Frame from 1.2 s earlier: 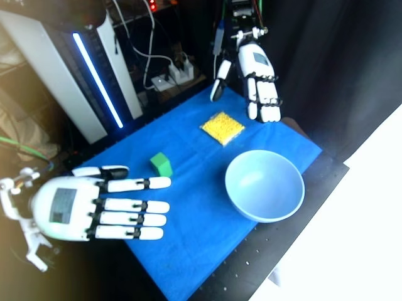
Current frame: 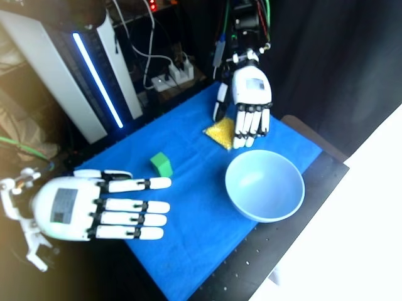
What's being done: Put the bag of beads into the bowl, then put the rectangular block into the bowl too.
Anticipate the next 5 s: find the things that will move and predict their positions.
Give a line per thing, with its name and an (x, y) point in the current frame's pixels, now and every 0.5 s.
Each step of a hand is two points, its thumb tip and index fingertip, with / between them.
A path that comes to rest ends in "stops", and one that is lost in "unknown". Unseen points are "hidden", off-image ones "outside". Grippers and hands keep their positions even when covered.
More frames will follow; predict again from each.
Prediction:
bag of yellow beads: (224, 132) (238, 120) (253, 150) (265, 196) (258, 191) stops
green rectangular block: (161, 165) (161, 165) (161, 165) (161, 165) (161, 165) (161, 165) (162, 165) (166, 164) (168, 163) (175, 167) hidden
left robot hand: (132, 176)/(171, 182) (132, 176)/(171, 183) (136, 177)/(175, 182) (141, 179)/(179, 178) (140, 166)/(180, 163) (141, 148)/(182, 148) (153, 160)/(186, 166) (158, 163)/(190, 165) (160, 163)/(182, 167) (166, 166)/(186, 165) (225, 161)/(249, 159)
right robot hand: (216, 121)/(236, 147) (233, 112)/(248, 129) (251, 131)/(278, 154) (261, 156)/(308, 190) (233, 126)/(282, 154) (211, 94)/(251, 105) (209, 91)/(253, 100) (209, 93)/(253, 103) (209, 95)/(251, 106) (210, 98)/(249, 110) (215, 96)/(261, 100)

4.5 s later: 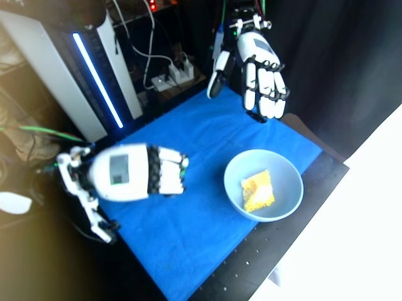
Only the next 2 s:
bag of yellow beads: (258, 191) (258, 191) (260, 191) (263, 193) (266, 195)
green rectangular block: (175, 167) hidden hidden hidden (251, 192)
left robot hand: (166, 166)/(186, 165) (225, 161)/(249, 159) (263, 157)/(293, 150) (267, 152)/(308, 137) (270, 148)/(320, 127)
right robot hand: (210, 98)/(249, 110) (215, 96)/(261, 100) (217, 93)/(269, 92) (214, 90)/(269, 87) (212, 88)/(270, 82)

